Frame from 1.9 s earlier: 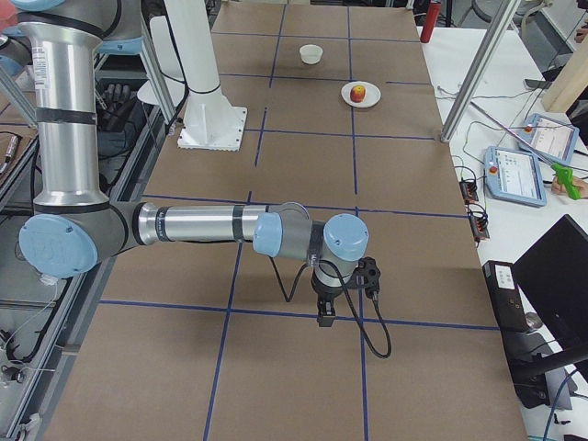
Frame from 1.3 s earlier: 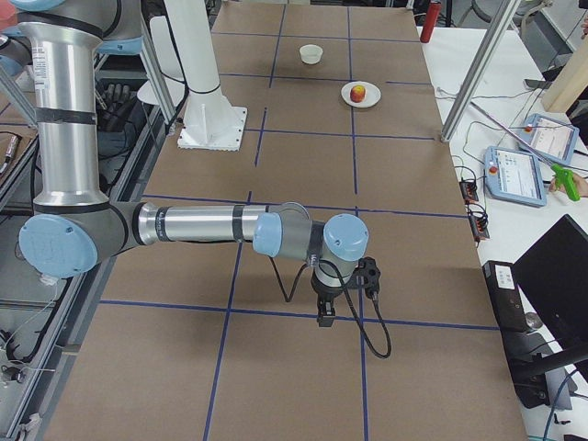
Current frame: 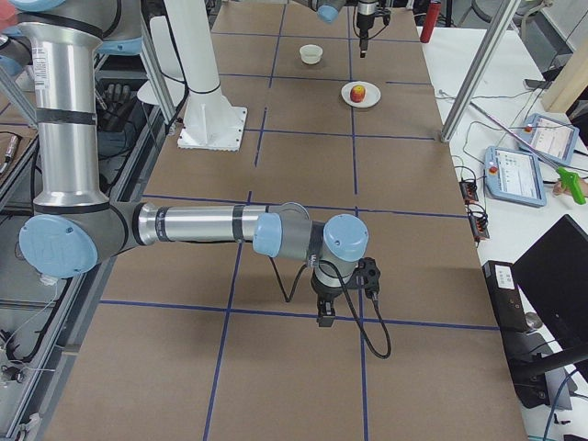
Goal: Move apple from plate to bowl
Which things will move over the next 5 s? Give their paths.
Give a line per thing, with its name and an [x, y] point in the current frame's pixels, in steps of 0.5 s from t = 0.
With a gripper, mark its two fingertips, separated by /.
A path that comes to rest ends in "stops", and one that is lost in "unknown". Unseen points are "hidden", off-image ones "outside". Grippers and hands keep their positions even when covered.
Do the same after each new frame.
red-yellow apple: [357, 94] [357, 94] [357, 94] [357, 94] [357, 94] [358, 93] [354, 85] [342, 65] [331, 45] [321, 39] [313, 41]
right gripper (far arm): [362, 58]/[362, 51] [362, 82]/[362, 75] [361, 88]/[361, 81] [359, 93]/[359, 86] [357, 97]/[357, 91] [360, 96]/[360, 90] [357, 88]/[357, 82] [344, 68]/[344, 62] [332, 47]/[332, 41] [322, 41]/[322, 36] [314, 43]/[314, 37]

